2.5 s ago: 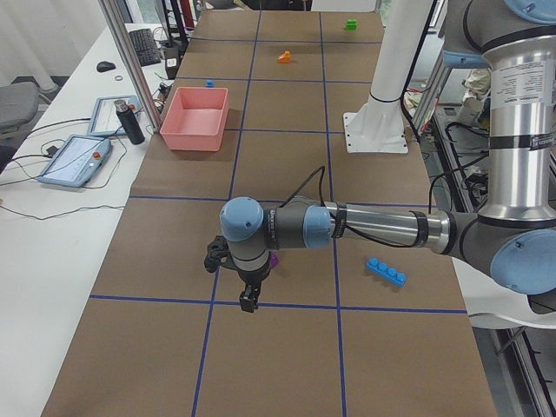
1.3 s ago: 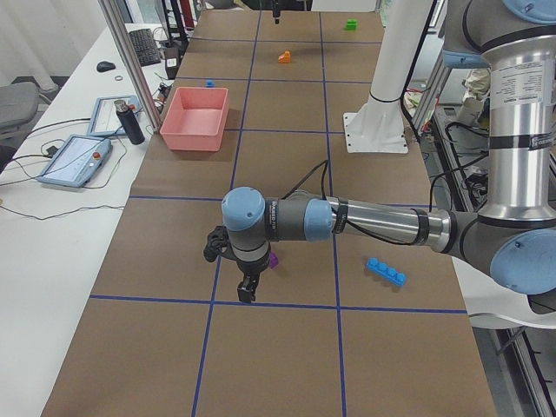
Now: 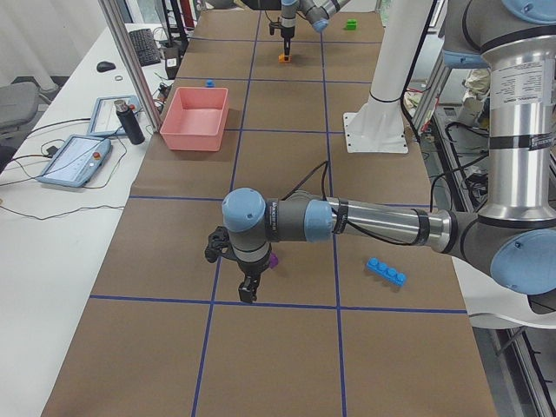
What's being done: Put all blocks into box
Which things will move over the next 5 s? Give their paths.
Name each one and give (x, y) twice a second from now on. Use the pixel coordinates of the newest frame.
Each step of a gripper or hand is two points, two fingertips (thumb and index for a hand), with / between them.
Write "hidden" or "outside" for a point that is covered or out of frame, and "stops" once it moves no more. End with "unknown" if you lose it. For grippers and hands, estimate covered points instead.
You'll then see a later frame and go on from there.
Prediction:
orange block: (284, 57) (259, 60) (234, 62) (211, 67) (197, 80) (198, 93) (202, 106) stops
purple block: (266, 255) (266, 255) (266, 255) (266, 255) (266, 255) (266, 255) (266, 255) (266, 255) (266, 255) (260, 248) (242, 224)
hand on the left: outside outside outside outside outside outside outside outside outside (80, 12)/(87, 19) (93, 36)/(101, 42)
hand on the right: outside outside outside outside outside outside outside outside outside (84, 6)/(83, 14) (70, 13)/(72, 20)
robot's left gripper: (253, 298)/(264, 268) (253, 298)/(264, 268) (253, 295)/(265, 266) (252, 291)/(265, 263) (248, 288)/(262, 260) (229, 272)/(247, 248) (217, 256)/(239, 237) (246, 258)/(267, 243) (259, 263)/(280, 250) (265, 264)/(274, 258) (260, 256)/(267, 250)
robot's right gripper: (286, 61)/(286, 56) (280, 60)/(280, 58) (247, 61)/(247, 59) (209, 72)/(211, 68) (197, 85)/(199, 81) (195, 89)/(201, 79) (199, 77)/(205, 68) (221, 54)/(224, 46) (233, 45)/(235, 37) stops

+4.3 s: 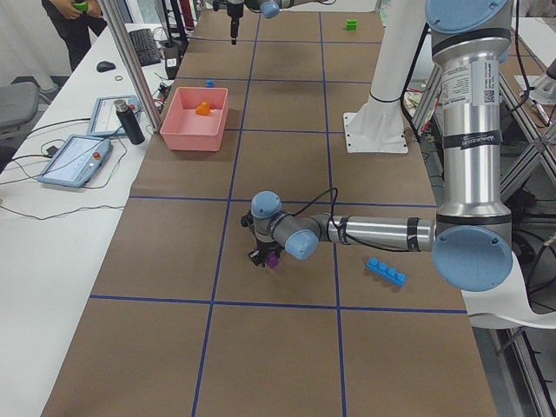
purple block: (266, 255) (248, 231) (230, 207) (205, 155) (198, 125) (202, 117) (205, 125) (208, 132) stops
hand on the left: (76, 4)/(83, 12) (89, 28)/(97, 35) (101, 52)/(111, 58) (105, 58)/(116, 63) stops
hand on the right: (89, 4)/(87, 12) (74, 11)/(75, 18) (60, 17)/(64, 25) (57, 21)/(62, 29) (59, 23)/(64, 31) stops
robot's left gripper: (262, 265)/(277, 256) (264, 261)/(272, 256) (241, 224)/(246, 216) (209, 155)/(211, 148) (201, 123)/(203, 118) (208, 119)/(209, 114) (207, 123)/(209, 118) (205, 124)/(209, 113) (205, 124)/(210, 111) stops
robot's right gripper: (234, 45)/(236, 37) (234, 45)/(235, 37) (233, 47)/(235, 39) (232, 51)/(234, 43) (230, 53)/(232, 45) (230, 54)/(232, 45) (230, 54)/(232, 46) (230, 55)/(232, 46) (219, 65)/(221, 55) (205, 80)/(209, 70) (207, 88)/(210, 79)

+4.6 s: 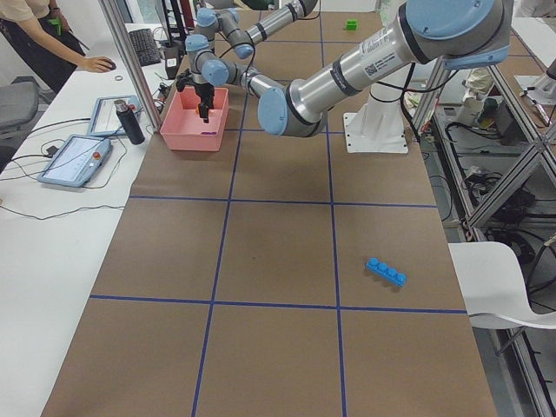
hand on the right: (61, 23)/(66, 31) (61, 24)/(66, 32) (61, 24)/(67, 32) (62, 24)/(67, 32) (62, 32)/(68, 38) (63, 40)/(69, 45) stops
robot's left gripper: (206, 123)/(211, 110) (207, 123)/(212, 110) (208, 123)/(213, 110) (206, 125)/(212, 112) (184, 147)/(195, 133) (176, 157)/(189, 141) (177, 157)/(189, 142) (178, 157)/(190, 142) (203, 186)/(214, 168) (248, 215)/(258, 194) (299, 236)/(309, 216)
robot's right gripper: (205, 83)/(208, 73) (208, 89)/(211, 80) (209, 88)/(210, 84) (192, 69)/(195, 66) (187, 76)/(190, 73) (199, 106)/(201, 102) (204, 115)/(207, 110) (201, 113)/(206, 103) (205, 84)/(211, 74) (235, 54)/(237, 45) (273, 31)/(272, 22)

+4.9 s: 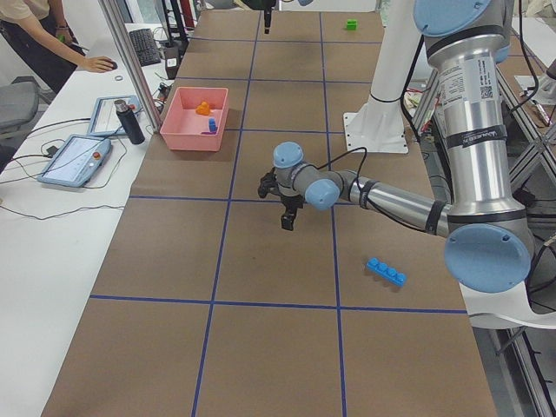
long blue block: (386, 272) (386, 272) (386, 272) (386, 272) (386, 272) (386, 272) (355, 239) (322, 205) (283, 168) (242, 130) (210, 110)
robot's left gripper: (290, 229)/(299, 209) (332, 261)/(343, 241) (356, 270)/(367, 250) (369, 271)/(380, 252) (371, 276)/(383, 258) (375, 273)/(381, 265) (367, 254)/(371, 247) (320, 212)/(323, 205) (268, 161)/(271, 154) (228, 122)/(231, 117) (202, 104)/(206, 100)
robot's right gripper: (267, 34)/(266, 25) (284, 26)/(283, 17) (289, 26)/(288, 17) (290, 26)/(289, 17) (290, 26)/(289, 17) (290, 26)/(289, 17) (289, 27)/(287, 18) (280, 31)/(279, 22) (273, 35)/(272, 25) stops

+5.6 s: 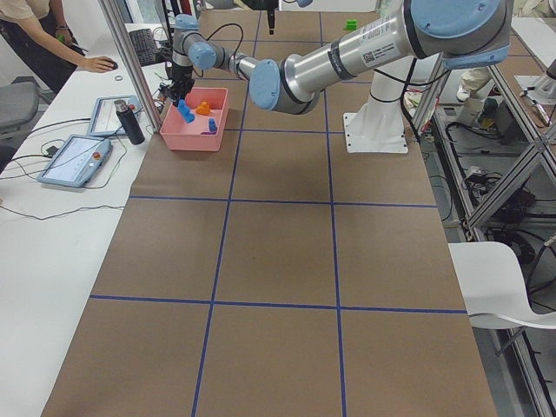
green block: (351, 24) (351, 24) (351, 24) (351, 24) (351, 24) (351, 24) (351, 24) (351, 24) (351, 24) (350, 24) (329, 21)
hand on the left: (105, 58)/(116, 63) (105, 59)/(116, 64) (105, 59)/(116, 64) (105, 58)/(116, 64) (105, 58)/(116, 63) (106, 58)/(116, 63) (106, 57)/(116, 63) (105, 58)/(115, 63) (104, 58)/(115, 63) (103, 58)/(114, 63) (98, 44)/(106, 49)
robot's left gripper: (176, 106)/(182, 104) (179, 112)/(188, 109) (179, 107)/(195, 101) (177, 108)/(193, 98) (168, 140)/(186, 126) (154, 162)/(176, 149) (160, 166)/(182, 154) (165, 163)/(187, 150) stops
robot's right gripper: (272, 35)/(270, 26) (271, 34)/(270, 25) (271, 31)/(270, 22) (283, 19)/(281, 10) (307, 9)/outside (331, 13)/(329, 5) (344, 21)/(342, 14) (350, 23)/(348, 16) (350, 24)/(349, 19) (349, 24)/(348, 21) (345, 23)/(345, 21)

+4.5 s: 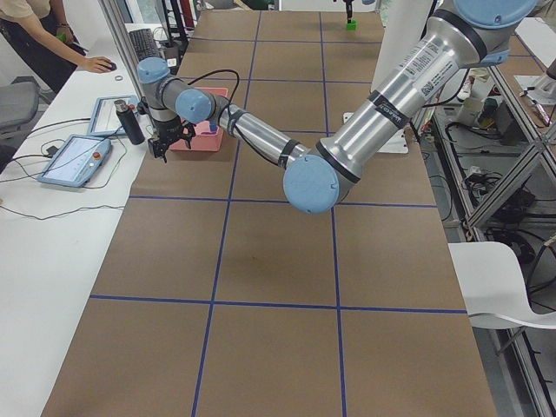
green block: (351, 24) (330, 21) (309, 18) (288, 15) (263, 27) (238, 41) (212, 54) (208, 71) (208, 88) hidden hidden
hand on the left: (103, 58)/(114, 63) (98, 44)/(106, 50) (93, 30)/(99, 36) (87, 16)/(91, 22) outside outside outside outside outside outside outside
robot's left gripper: (166, 162)/(188, 149) (166, 162)/(188, 149) (166, 163)/(188, 150) (168, 169)/(190, 156) (168, 171)/(189, 157) (167, 178)/(184, 159) (167, 180)/(184, 161) (168, 179)/(184, 161) (168, 179)/(184, 160) stops
robot's right gripper: (349, 24)/(348, 21) (346, 23)/(345, 21) (331, 21)/(330, 19) (290, 14)/(289, 11) (254, 5)/(253, 2) (228, 21)/(228, 18) (208, 48)/(209, 45) (198, 74)/(201, 71) (203, 88)/(207, 86) (205, 93)/(211, 90) (201, 93)/(214, 87)

